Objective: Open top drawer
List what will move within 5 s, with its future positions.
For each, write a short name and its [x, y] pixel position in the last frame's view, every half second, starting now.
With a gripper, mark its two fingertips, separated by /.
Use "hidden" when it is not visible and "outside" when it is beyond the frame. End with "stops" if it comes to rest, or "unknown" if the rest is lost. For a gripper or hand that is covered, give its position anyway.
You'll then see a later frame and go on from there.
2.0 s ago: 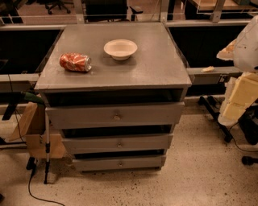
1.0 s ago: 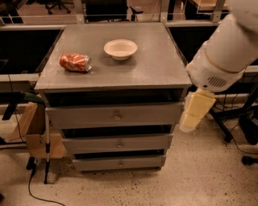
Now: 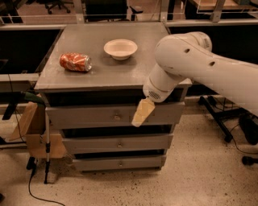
robot gripper: [136, 125]/[148, 80] [137, 127]/[149, 82] [145, 131]/[158, 87] [150, 133]/[165, 89] [145, 130]/[161, 87] [135, 128]/[149, 87] [129, 132]/[140, 93] [128, 134]/[140, 96] [126, 134]/[140, 97] [123, 131]/[136, 98] [123, 128]/[133, 102]

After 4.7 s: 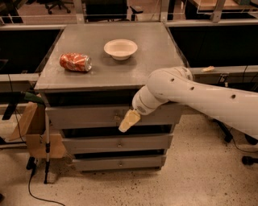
grey top drawer: [115, 109] [115, 110] [115, 110] [115, 112] [115, 116] [115, 118] [115, 119] [115, 120] [115, 120] [115, 121] [114, 123]
robot gripper: [122, 130]/[134, 98] [124, 128]/[133, 103] [126, 125]/[132, 108] [129, 122]/[132, 113] [132, 125]/[135, 117] [134, 129]/[137, 121] [136, 131]/[138, 123] [138, 137]/[145, 120] [141, 147]/[152, 116] [144, 150]/[153, 119] [147, 143]/[152, 127]

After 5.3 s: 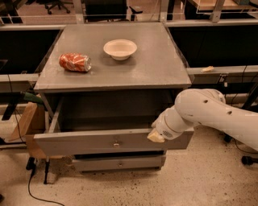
grey top drawer: [114, 124] [114, 125] [114, 125] [114, 127] [114, 128] [114, 128] [114, 128] [114, 129] [114, 131] [114, 132] [114, 133]
robot gripper: [150, 138]/[152, 130] [150, 140]/[152, 132] [151, 142]/[153, 133] [150, 146]/[152, 133] [146, 157]/[148, 130] [148, 170]/[148, 120] [149, 170]/[145, 129] [149, 162]/[146, 139] [149, 154]/[147, 145] [150, 156]/[148, 147] [153, 161]/[150, 147]

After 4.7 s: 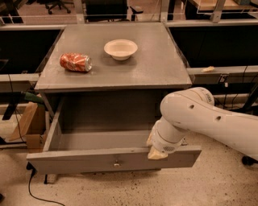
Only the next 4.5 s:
grey top drawer: [114, 133] [114, 133] [114, 134] [114, 134] [114, 134] [114, 134] [114, 135] [113, 138] stops
robot gripper: [150, 157]/[148, 148] [154, 162]/[151, 147] [158, 167]/[153, 146] [163, 176]/[154, 139] [165, 181]/[153, 135] [162, 178]/[152, 143] [156, 169]/[151, 151] [153, 166]/[151, 157] [154, 169]/[151, 159] [154, 169]/[151, 159]

